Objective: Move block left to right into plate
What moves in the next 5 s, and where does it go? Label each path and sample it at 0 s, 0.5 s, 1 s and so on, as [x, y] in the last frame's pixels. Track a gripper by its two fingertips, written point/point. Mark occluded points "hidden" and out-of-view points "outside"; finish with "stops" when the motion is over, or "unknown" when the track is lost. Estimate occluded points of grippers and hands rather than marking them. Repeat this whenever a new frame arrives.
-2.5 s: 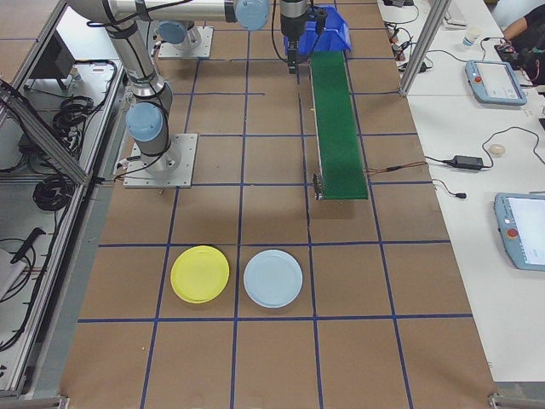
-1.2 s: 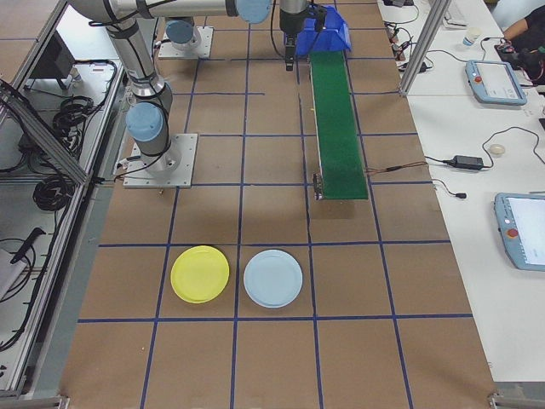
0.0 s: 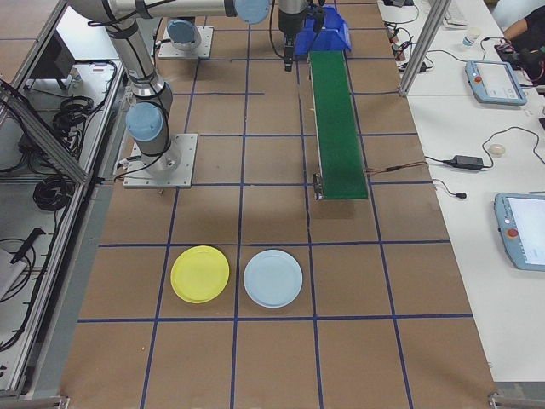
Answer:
purple block: hidden hidden hidden hidden [328, 43] [328, 49] [328, 58] [330, 63] [331, 68] [331, 73] hidden
robot's left gripper: [301, 26]/[301, 33] [298, 32]/[298, 34] [308, 15]/[308, 17] [320, 6]/[321, 8] [328, 32]/[329, 35] [327, 40]/[328, 51] [328, 41]/[330, 52] [330, 22]/[334, 32] [332, 13]/[338, 23] [326, 22]/[335, 30] [326, 28]/[335, 35]
robot's right gripper: [291, 53]/[289, 71] [291, 53]/[289, 71] [291, 53]/[289, 71] [291, 53]/[289, 71] [291, 54]/[289, 71] [291, 54]/[289, 71] [291, 53]/[289, 70] [292, 55]/[290, 72] [295, 66]/[293, 82] [311, 82]/[309, 98] [325, 97]/[325, 114]

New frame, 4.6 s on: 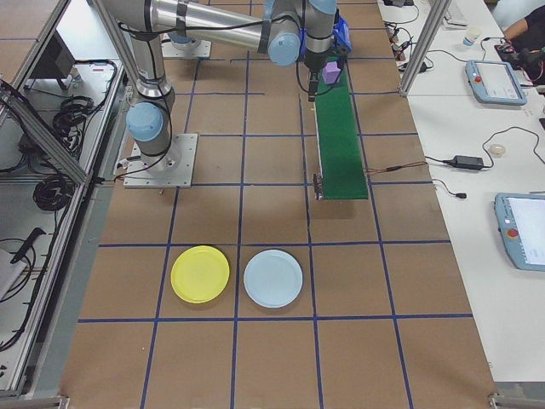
purple block: [331, 73] hidden hidden hidden hidden hidden hidden hidden hidden [338, 125] [338, 131]
yellow block: hidden hidden hidden hidden [324, 14] [324, 23] [324, 39] [324, 53] [325, 58] [326, 63] [327, 67]
robot's left gripper: [326, 23]/[334, 31] [326, 29]/[335, 36] [326, 36]/[330, 40] [324, 31]/[327, 34] [329, 11]/[332, 14] [331, 27]/[332, 30] [330, 45]/[330, 52] [332, 45]/[332, 57] [333, 32]/[334, 44] outside/[308, 2] outside
robot's right gripper: [313, 84]/[312, 101] [326, 98]/[327, 115] [339, 114]/[339, 134] [343, 129]/[345, 152] [341, 132]/[344, 154] stops

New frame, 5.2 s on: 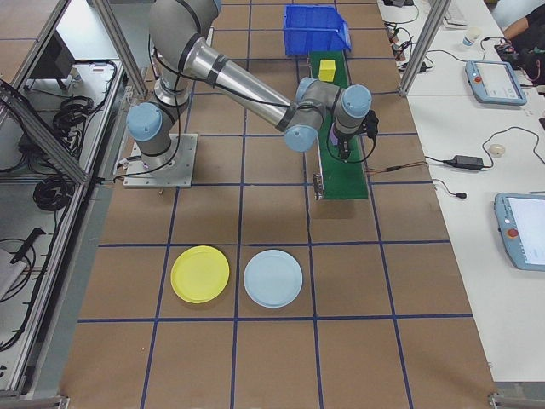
purple block: [339, 135] [340, 141] [341, 147] [343, 154] [344, 161] [321, 207] [293, 259] [283, 268] [274, 274] [269, 277] [269, 277]
yellow block: [327, 70] [328, 75] [329, 80] [329, 85] [330, 90] [331, 96] [331, 103] [332, 108] [333, 114] [334, 120] [335, 127]
robot's right gripper: [338, 132]/[341, 155] [338, 132]/[341, 155] [338, 133]/[341, 156] [338, 140]/[342, 158] [340, 157]/[342, 165] [332, 198]/[334, 207] [288, 253]/[288, 264] [266, 265]/[267, 282] [265, 263]/[267, 290] [273, 258]/[274, 286] [308, 214]/[311, 240]

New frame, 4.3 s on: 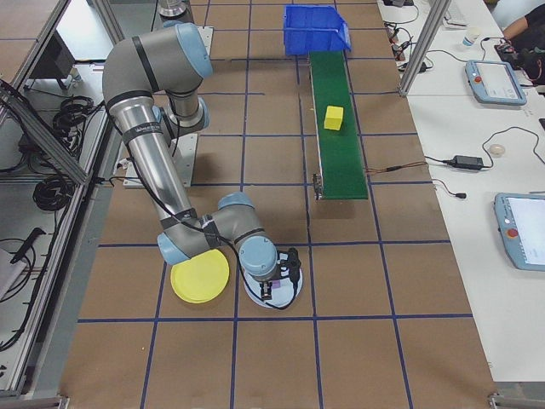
yellow block: [334, 118] [335, 124] [336, 131] [336, 139] [337, 146] [338, 152] [339, 158] [327, 172] [300, 195] [249, 234] [201, 270]
robot's right gripper: [267, 263]/[269, 291] [290, 238]/[293, 266] [326, 182]/[328, 207] [340, 143]/[337, 166] [343, 131]/[339, 154] [344, 134]/[339, 157] [343, 148]/[340, 163] [339, 160]/[338, 170] [297, 196]/[296, 207] [232, 243]/[231, 256] [206, 261]/[205, 282]

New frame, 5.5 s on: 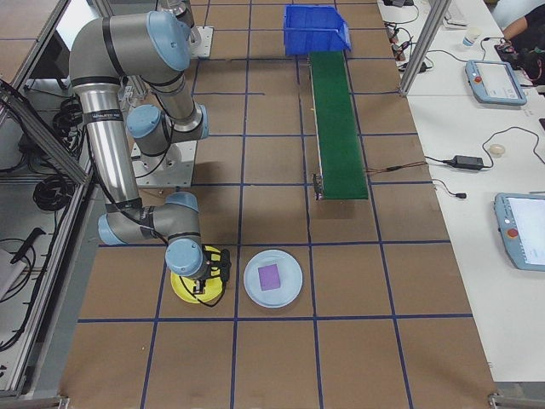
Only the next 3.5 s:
robot's right gripper: [204, 260]/[203, 288] [204, 261]/[203, 290] [230, 236]/[234, 266] [253, 201]/[263, 226] [287, 147]/[305, 165] [304, 92]/[319, 109] [305, 56]/[307, 76] [298, 45]/[294, 64]

